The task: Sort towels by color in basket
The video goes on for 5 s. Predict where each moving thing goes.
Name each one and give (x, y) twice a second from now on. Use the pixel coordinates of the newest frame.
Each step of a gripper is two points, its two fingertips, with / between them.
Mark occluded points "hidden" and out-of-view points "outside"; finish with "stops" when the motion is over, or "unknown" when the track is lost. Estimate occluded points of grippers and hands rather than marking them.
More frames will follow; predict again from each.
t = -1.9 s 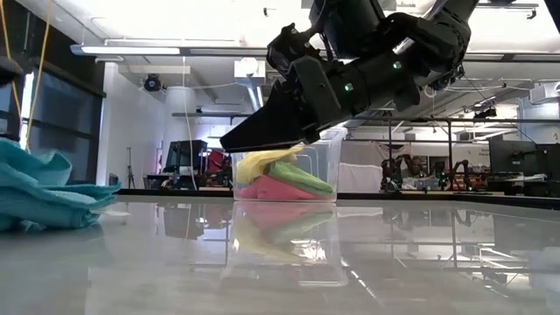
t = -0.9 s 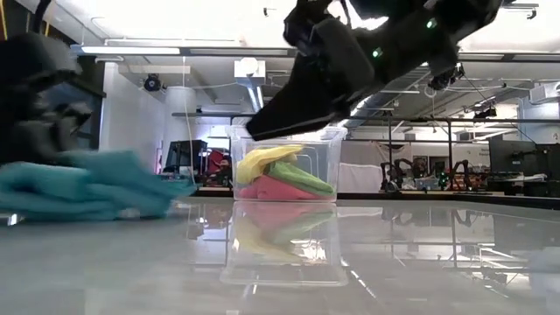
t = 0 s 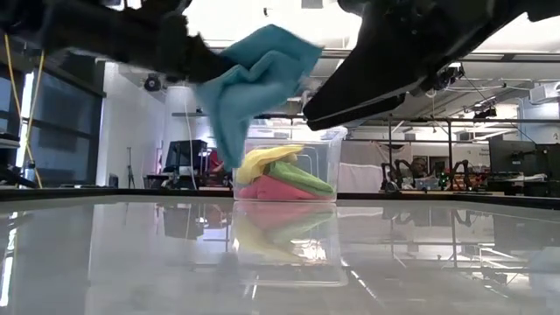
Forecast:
blue towel: (255, 86) (286, 81) (285, 88) (283, 95) (287, 150) (288, 155) (287, 157) (285, 156) (278, 155) stops
clear plastic bin: (285, 163) (285, 163) (285, 163) (285, 163) (285, 163) (284, 163) (284, 163) (282, 162) (277, 159) stops
robot's left gripper: (246, 77)/(246, 77) (279, 68)/(279, 69) (263, 77)/(263, 77) (281, 85)/(281, 85) (287, 135)/(287, 136) (289, 127)/(289, 132) (281, 94)/(284, 98) (273, 128)/(276, 128) (252, 105)/(254, 108) (226, 46)/(224, 45) (160, 31)/(153, 23)
robot's right gripper: (307, 112)/(310, 124) (316, 128)/(323, 139) (309, 130)/(319, 139) (310, 133)/(320, 142) (312, 136)/(321, 143) (313, 138)/(323, 145) (314, 140)/(324, 145) (310, 136)/(322, 140) (304, 158)/(313, 157) (260, 118)/(268, 123) (254, 132)/(266, 136)

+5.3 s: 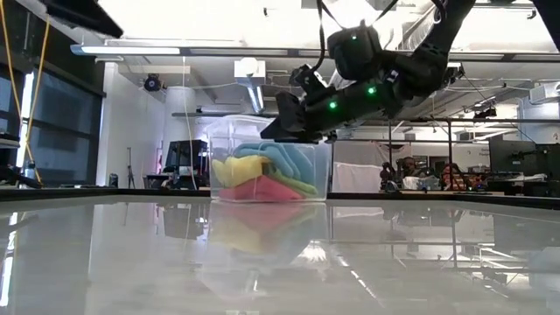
orange towel: hidden hidden hidden hidden hidden hidden hidden hidden hidden (173, 190) (228, 190)
robot's left gripper: (122, 34)/(107, 21) (160, 100)/(161, 99) (226, 116)/(230, 115) (224, 132)/(231, 134) (216, 137)/(224, 139) (199, 139)/(205, 142) (124, 119)/(106, 124) outside outside (186, 193)/(186, 193) (260, 162)/(257, 164)
robot's right gripper: (262, 136)/(274, 140) (257, 107)/(266, 110) (281, 72)/(291, 77) (286, 81)/(296, 87) (288, 84)/(298, 90) (286, 82)/(296, 89) (257, 108)/(266, 113) (259, 110)/(266, 111) (275, 127)/(278, 125) (290, 114)/(290, 114) (283, 128)/(287, 125)

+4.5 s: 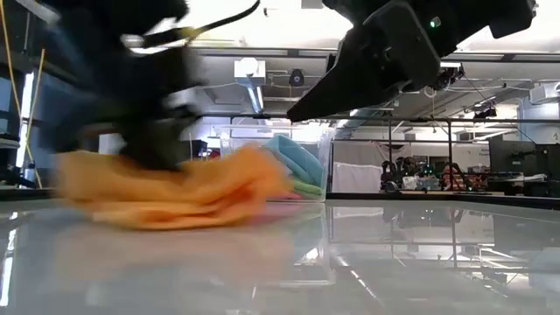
orange towel: (173, 190) (228, 190) (270, 178) (293, 147) (527, 31) (457, 33) (290, 33) (287, 106) (286, 138) (288, 143) (289, 147)
robot's left gripper: (186, 193)/(186, 193) (260, 162)/(257, 164) (275, 130)/(267, 136) (197, 85)/(193, 93) (178, 102)/(174, 109) (188, 87)/(184, 94) (195, 78)/(192, 84) stops
robot's right gripper: (290, 114)/(290, 114) (283, 128)/(287, 125) (272, 202)/(277, 196) (298, 108)/(298, 108) outside outside (298, 1)/(298, 1) (288, 112)/(288, 113) (285, 146)/(286, 146) (285, 138)/(290, 142) (279, 106)/(284, 110)

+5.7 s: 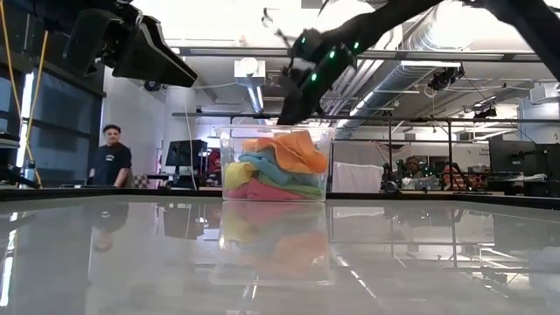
robot's left gripper: (195, 78)/(192, 83) (193, 78)/(190, 82) (194, 78)/(190, 83) (199, 81)/(196, 87) (199, 81)/(196, 87) (199, 82)/(196, 87) (199, 81)/(196, 86) (200, 83)/(197, 87) (205, 87)/(205, 89) stops
robot's right gripper: (276, 128)/(280, 130) (333, 49)/(331, 60) outside outside outside outside outside/(488, 10) (373, 42)/(372, 45) (419, 42)/(417, 45) (448, 31)/(444, 35) (469, 34)/(464, 38)

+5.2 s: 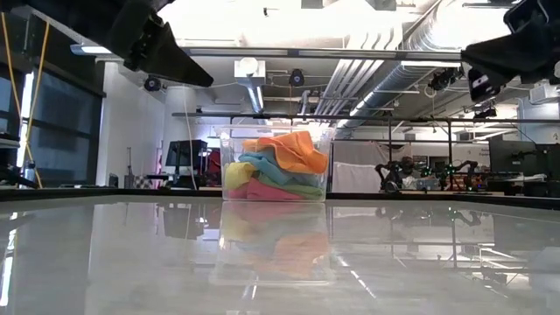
robot's left gripper: (210, 84)/(211, 83) (203, 76)/(205, 71) (167, 59)/(165, 50) (158, 71)/(154, 61) (148, 79)/(144, 71) (145, 76)/(138, 70) (140, 73)/(139, 73) stops
robot's right gripper: (465, 53)/(461, 56) (463, 66)/(459, 69) (459, 68)/(455, 71) stops

